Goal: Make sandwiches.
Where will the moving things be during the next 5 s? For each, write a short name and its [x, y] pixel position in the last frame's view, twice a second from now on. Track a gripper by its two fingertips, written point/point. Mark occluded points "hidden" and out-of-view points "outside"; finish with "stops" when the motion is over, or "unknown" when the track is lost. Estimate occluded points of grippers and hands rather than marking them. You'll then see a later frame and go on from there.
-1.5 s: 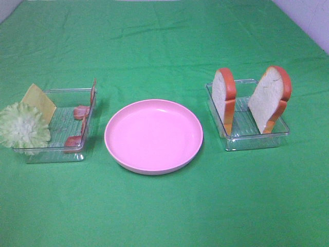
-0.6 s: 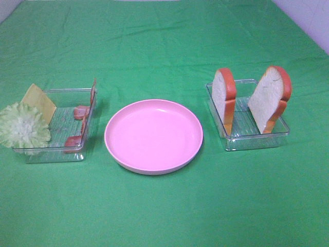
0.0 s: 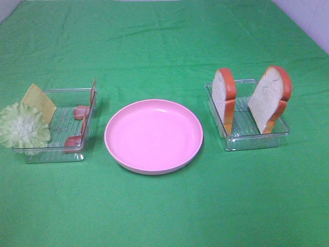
white bread slice: [224, 99] [224, 99] [224, 99] [224, 99] [224, 99] [224, 99] [224, 99] [226, 101] [227, 102] [231, 81] [204, 69]
right gripper: outside outside outside [305, 72]/[328, 85] [276, 41]/[317, 52] [222, 56]/[259, 59] [209, 77]/[242, 76] [217, 84]/[240, 80] [225, 91]/[238, 84] [230, 68]/[245, 62] [207, 55]/[224, 51]

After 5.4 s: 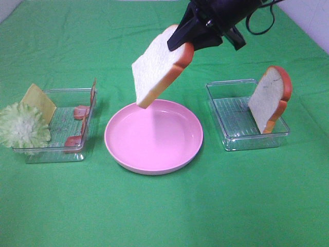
white bread slice: [161, 66] [148, 92] [136, 115] [133, 126] [140, 128] [151, 133] [157, 139] stops
right gripper: [170, 50]/[188, 51] [158, 77]/[175, 81] [148, 102]/[164, 107] [144, 112]/[162, 119] [143, 108]/[169, 122] [149, 102]/[180, 118] [181, 87]/[208, 101] [260, 66]/[284, 78] outside outside outside

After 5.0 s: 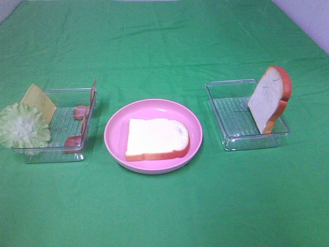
green lettuce leaf: [24, 128] [24, 128] [24, 128] [24, 128] [24, 128] [24, 128] [24, 128] [24, 128] [24, 128] [23, 128] [18, 118]
left gripper: outside outside outside outside outside outside outside outside [10, 125]/[14, 123] [10, 125]/[13, 123] [8, 113]/[11, 110]

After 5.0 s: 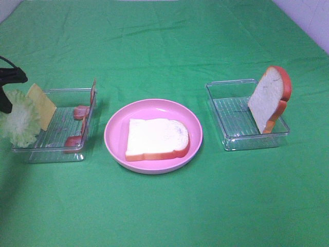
green lettuce leaf: [18, 118] [40, 78] [78, 24] [159, 55] [189, 107] [178, 123] [169, 127] [163, 130] [161, 132] stops
left gripper: [8, 113]/[11, 110] [34, 73]/[36, 69] [72, 14]/[73, 11] [156, 48]/[157, 45] [186, 101]/[186, 98] [169, 121]/[170, 118] [158, 121]/[159, 118] [148, 124]/[154, 120] [136, 121]/[161, 115] [134, 97]/[162, 92] [108, 58]/[139, 51]

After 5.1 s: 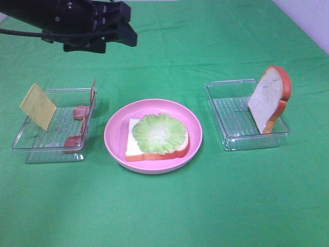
left gripper: [104, 52]/[135, 46] [17, 67]/[53, 61] [1, 70]/[21, 65] [0, 88]/[31, 84] [12, 85]/[45, 81] [31, 76]/[64, 73] [66, 77]/[95, 74] [73, 86]/[102, 84] [80, 92]/[105, 91] [85, 91]/[101, 91] [89, 85]/[98, 84]

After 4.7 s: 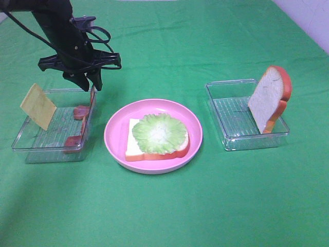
bacon strip: [87, 102] [89, 96] [94, 86] [126, 52] [156, 72] [179, 102] [183, 121] [165, 120] [156, 121] [151, 124] [151, 124]
left gripper: [87, 91]/[99, 91] [90, 82]/[97, 81] [94, 69]/[97, 68] [120, 36]/[124, 33] [153, 56]/[157, 52] [180, 86]/[183, 83] [174, 109]/[178, 106] [150, 106]/[153, 104] [147, 101]/[150, 100] [135, 101]/[158, 102] [118, 88]/[147, 91]

